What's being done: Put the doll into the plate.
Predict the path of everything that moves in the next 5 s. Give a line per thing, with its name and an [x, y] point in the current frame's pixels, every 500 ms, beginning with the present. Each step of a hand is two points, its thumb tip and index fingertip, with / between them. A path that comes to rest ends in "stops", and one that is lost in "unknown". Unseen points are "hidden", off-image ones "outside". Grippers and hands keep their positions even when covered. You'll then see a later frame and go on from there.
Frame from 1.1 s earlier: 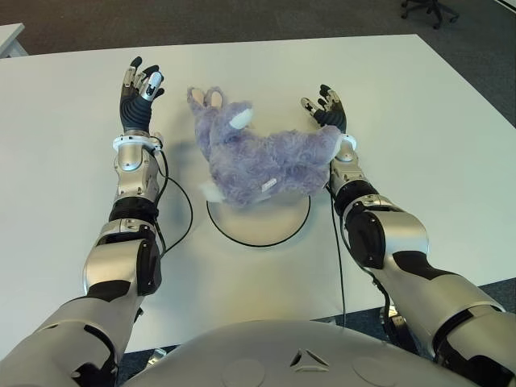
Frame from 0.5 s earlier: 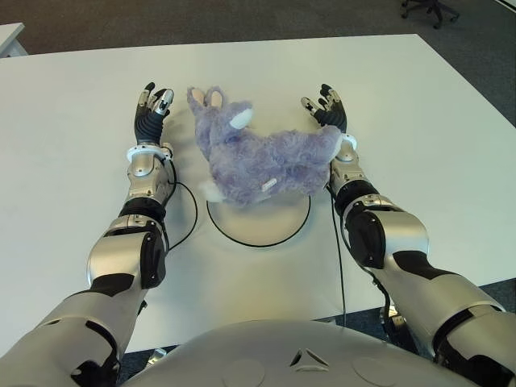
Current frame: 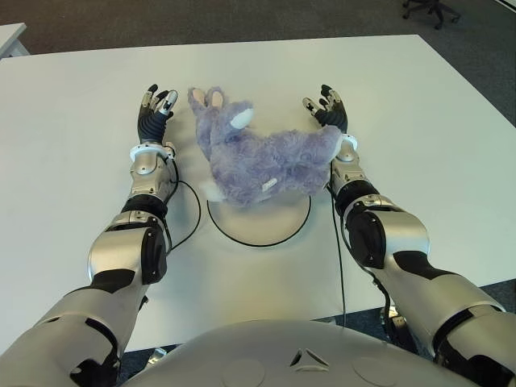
left robot hand: [175, 93]/[156, 85] [180, 94]/[160, 88] [181, 96]/[161, 89] [181, 96]/[161, 89] [181, 97]/[159, 89] [180, 99]/[157, 89] stops

